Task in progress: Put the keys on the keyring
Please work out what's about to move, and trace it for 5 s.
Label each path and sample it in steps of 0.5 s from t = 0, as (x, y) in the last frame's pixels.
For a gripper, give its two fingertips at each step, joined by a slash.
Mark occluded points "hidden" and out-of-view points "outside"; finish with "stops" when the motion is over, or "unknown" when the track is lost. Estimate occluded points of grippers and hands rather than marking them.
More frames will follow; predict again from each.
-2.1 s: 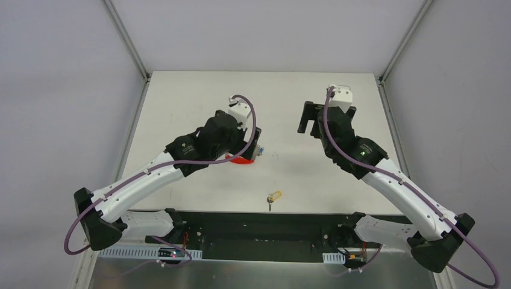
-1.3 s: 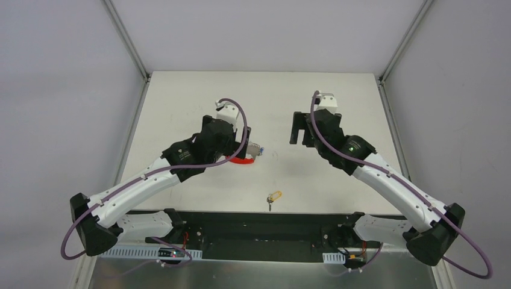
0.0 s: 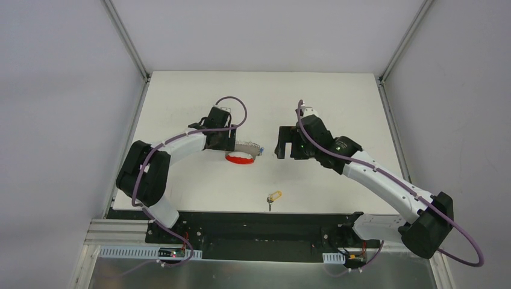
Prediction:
metal keyring holder with red handle: (243, 153) (243, 153) (243, 153) (243, 152) (244, 153) (240, 152) (252, 158) (254, 170) (256, 173) stops
key with blue tag: (260, 151) (260, 151) (260, 151) (261, 151) (263, 150) (240, 153) (254, 170) (243, 180) (259, 184) (250, 195) (252, 188)
robot's left gripper: (217, 146)/(232, 148) (221, 146)/(230, 148) (223, 147)/(229, 148) (224, 148)/(225, 148) (226, 147)/(226, 147) (234, 143)/(234, 143) (244, 151)/(244, 151) (250, 158)/(250, 159) (250, 164)/(250, 164) stops
robot's right gripper: (276, 151)/(299, 150) (276, 153)/(298, 152) (275, 154)/(298, 153) (274, 155)/(297, 154) (273, 155)/(296, 154) (272, 158)/(293, 155) (271, 164)/(290, 156) (267, 175)/(279, 158) (261, 174)/(269, 156) (257, 174)/(262, 158) (254, 182)/(260, 166)

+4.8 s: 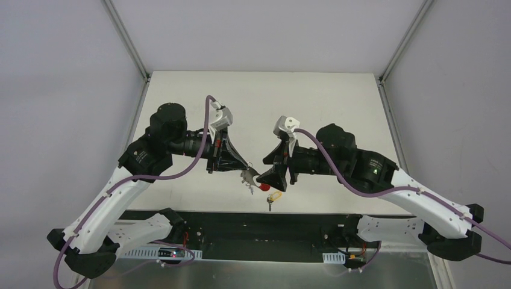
metal keyring holder with red handle: (255, 178) (254, 176) (252, 176) (251, 175) (252, 171) (253, 168) (253, 165) (253, 163) (251, 160) (247, 160) (245, 160)
key with blue tag: (252, 188) hidden hidden (247, 187) (251, 182) (252, 178) (252, 178) (254, 177) (254, 175) (247, 174) (244, 174)
robot's left gripper: (249, 166)/(249, 167) (248, 164)/(248, 165) (247, 163)/(247, 164) (247, 161)/(247, 161) (247, 156)/(248, 157) (246, 154)/(246, 154) (247, 155)/(247, 155) (247, 152)/(247, 152) (245, 149)/(245, 149) (244, 143)/(244, 143) (245, 142)/(245, 142)
robot's right gripper: (256, 178)/(262, 162) (249, 187)/(255, 171) (253, 175)/(253, 174) (254, 172)/(255, 171) (256, 167)/(256, 167) (255, 166)/(256, 165) (257, 165)/(258, 165) (255, 164)/(255, 164) (254, 162)/(255, 161) (247, 159)/(248, 158) (248, 158)/(248, 158)

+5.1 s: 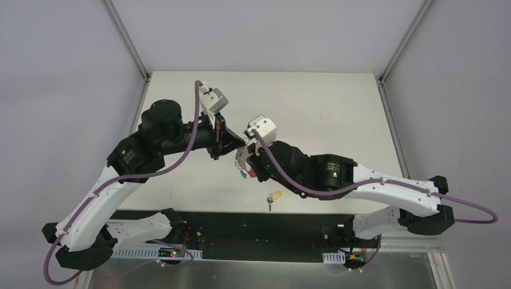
metal keyring holder with red handle: (245, 160) (243, 155) (242, 157) (247, 153) (247, 154) (245, 172) (242, 177) (238, 177) (238, 174) (240, 178) (251, 173)
key with blue tag: (244, 174) (237, 171) (235, 178) (240, 172) (258, 149) (250, 194) (242, 207) (235, 199) (241, 182) (235, 192) (253, 185)
robot's left gripper: (245, 142)/(246, 142) (246, 135)/(247, 136) (248, 133)/(248, 133) (247, 133)/(247, 134) (242, 141)/(243, 141) (240, 149)/(240, 150) (239, 154)/(239, 155) (237, 157)/(237, 158) (237, 157)/(237, 158) (239, 162)/(238, 167) (237, 171)/(235, 181)
robot's right gripper: (248, 158)/(248, 157) (245, 153)/(247, 152) (239, 147)/(249, 140) (256, 140)/(267, 129) (261, 166)/(266, 149) (256, 174)/(258, 158) (246, 165)/(247, 153) (241, 163)/(242, 156) (240, 158)/(240, 158) (242, 159)/(242, 159) (254, 151)/(254, 150)

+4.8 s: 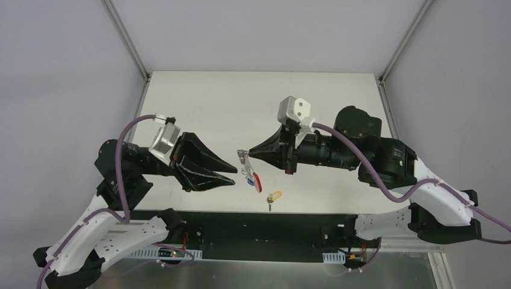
metal keyring holder with red handle: (249, 169) (256, 180) (256, 182) (252, 177) (250, 178) (250, 180) (250, 180) (250, 179) (249, 179) (247, 176) (243, 172)
key with blue tag: (251, 181) (258, 194) (258, 199) (250, 187) (253, 195) (252, 200) (251, 197) (251, 191) (252, 193) (248, 185) (242, 179)
robot's left gripper: (237, 171)/(235, 180) (241, 163)/(240, 174) (249, 158)/(249, 166) (248, 159)/(249, 166) (247, 158)/(248, 165) (247, 161)/(248, 164) (248, 160)/(248, 164) (248, 162)/(248, 162) (246, 159)/(246, 160) (245, 159)/(245, 159) (242, 159)/(242, 160)
robot's right gripper: (249, 152)/(249, 152) (257, 159)/(257, 159) (256, 162)/(256, 162) (255, 160)/(255, 160) (251, 159)/(251, 159) (251, 159)/(251, 159) (251, 161)/(251, 161) (251, 161)/(251, 161) (250, 161)/(250, 161) (264, 164)/(269, 152) (271, 159)/(282, 151)

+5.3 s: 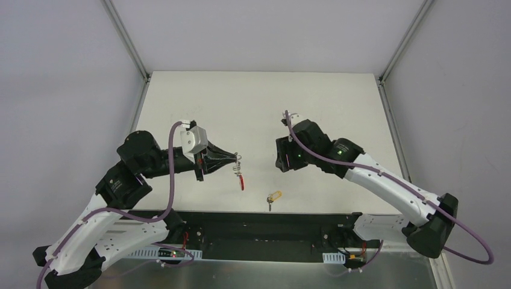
metal keyring holder with red handle: (239, 171) (239, 174) (240, 181) (243, 185) (245, 189) (246, 190) (246, 187) (245, 185) stops
key with blue tag: (240, 178) (237, 182) (242, 187) (247, 190) (247, 194) (245, 201) (247, 199) (244, 195) stops
robot's left gripper: (237, 157)/(237, 158) (236, 159)/(236, 160) (239, 169)/(239, 169) (242, 174)/(242, 174) (240, 176)/(241, 177) (246, 177)/(246, 178) (246, 171)/(246, 172) (245, 169)/(245, 170) stops
robot's right gripper: (277, 164)/(289, 160) (274, 178)/(285, 174) (272, 180)/(283, 174) (270, 187)/(282, 179) (269, 195)/(277, 191) (268, 193)/(275, 190) (268, 196)/(275, 193) (268, 196)/(272, 194) (267, 197)/(271, 195) (268, 199)/(270, 198) (267, 198)/(267, 198)

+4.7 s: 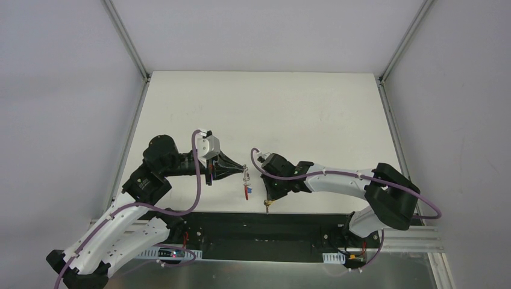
key with yellow tag: (269, 202) (269, 202) (267, 191) (263, 182) (255, 175) (249, 172) (247, 172) stops
robot's right gripper: (268, 198)/(269, 198) (267, 198)/(267, 198) (266, 184)/(266, 184) (264, 178)/(264, 178) (256, 166)/(256, 166) (249, 165)/(250, 165) (247, 165)/(247, 165) (247, 165)/(247, 165) (246, 164)/(246, 164) stops

